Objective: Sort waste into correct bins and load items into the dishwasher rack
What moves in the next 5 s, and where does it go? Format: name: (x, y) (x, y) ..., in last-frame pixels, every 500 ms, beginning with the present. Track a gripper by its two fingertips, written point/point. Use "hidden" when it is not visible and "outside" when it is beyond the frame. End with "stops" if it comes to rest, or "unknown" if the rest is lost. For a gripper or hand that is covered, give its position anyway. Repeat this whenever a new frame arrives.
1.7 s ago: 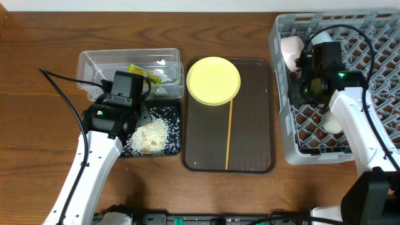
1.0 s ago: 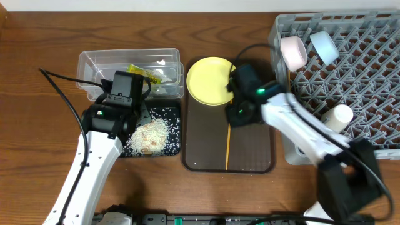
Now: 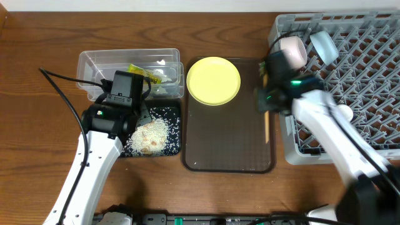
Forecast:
yellow plate: (213, 81) (213, 81) (213, 81) (213, 81) (218, 88) (238, 83) (308, 50) (326, 77) (324, 84) (323, 90) (323, 90)
wooden chopstick: (266, 105) (276, 109) (286, 112) (296, 116) stops
robot's left gripper: (121, 116)/(140, 110) (121, 116)/(140, 110) (121, 116)/(140, 110) (121, 116)/(140, 110) (121, 117)/(140, 111) (121, 117)/(140, 111) (121, 117)/(140, 111) (121, 117)/(140, 111) (121, 117)/(140, 111) (126, 113)/(150, 109) (124, 135)/(149, 133)
robot's right gripper: (267, 101)/(267, 101) (300, 87)/(300, 87) (287, 83)/(297, 82) (241, 69)/(254, 67) (239, 93)/(244, 93) (257, 81)/(257, 81) (356, 45)/(356, 45) (363, 70)/(363, 70) (333, 74)/(364, 73) (297, 69)/(324, 68) (287, 109)/(319, 112)

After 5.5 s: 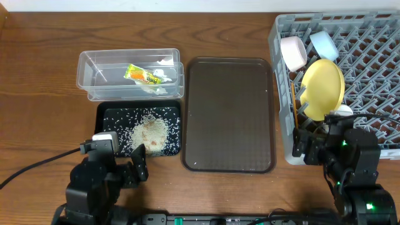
robot's left gripper: (112, 147)/(143, 146) (111, 148)/(145, 146) (111, 148)/(145, 146) (111, 148)/(145, 146) (111, 148)/(145, 146) (111, 148)/(145, 146) (111, 140)/(144, 138) (114, 128)/(146, 129) stops
robot's right gripper: (295, 130)/(329, 132) (295, 137)/(329, 139) (302, 123)/(340, 123) (294, 128)/(329, 127) stops

